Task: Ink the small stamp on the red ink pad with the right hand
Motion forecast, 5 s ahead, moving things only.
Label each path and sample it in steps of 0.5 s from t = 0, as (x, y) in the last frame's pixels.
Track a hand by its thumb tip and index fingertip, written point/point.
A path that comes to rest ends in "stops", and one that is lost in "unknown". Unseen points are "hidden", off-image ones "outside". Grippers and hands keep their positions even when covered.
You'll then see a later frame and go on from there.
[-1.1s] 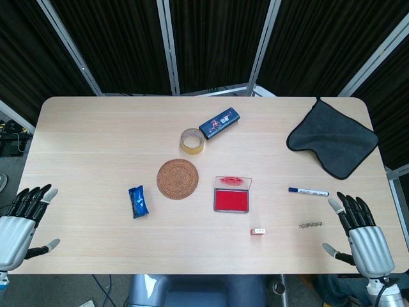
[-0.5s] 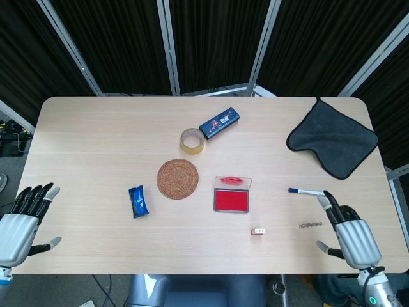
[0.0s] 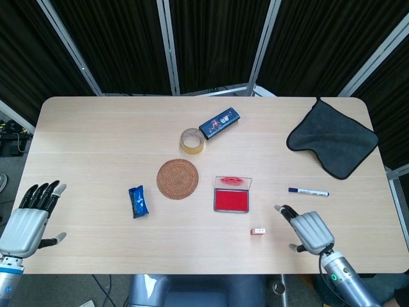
small white and red stamp: (258, 232) (258, 232) (258, 232) (258, 232) (256, 232) (248, 217) (241, 200) (239, 198) (236, 200) stops
right robot hand: (289, 245)/(275, 207) (267, 237)/(260, 221) (261, 238)/(254, 223) (261, 237)/(256, 225) (259, 235)/(255, 225) (252, 221)/(248, 212) (243, 204)/(241, 194) (240, 202)/(238, 193) (238, 204)/(235, 195) stops

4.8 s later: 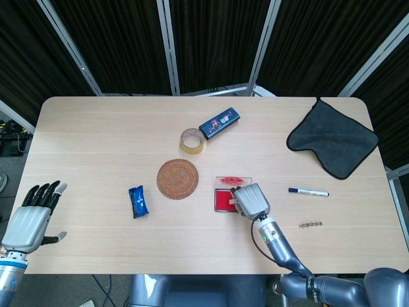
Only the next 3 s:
small white and red stamp: (235, 201) (235, 202) (233, 200) (244, 210) (252, 226) stops
right robot hand: (236, 205)/(233, 196) (235, 205)/(232, 196) (234, 203)/(231, 194) (246, 214)/(243, 205) (255, 229)/(250, 220) (257, 232)/(251, 221) (258, 233)/(251, 219)

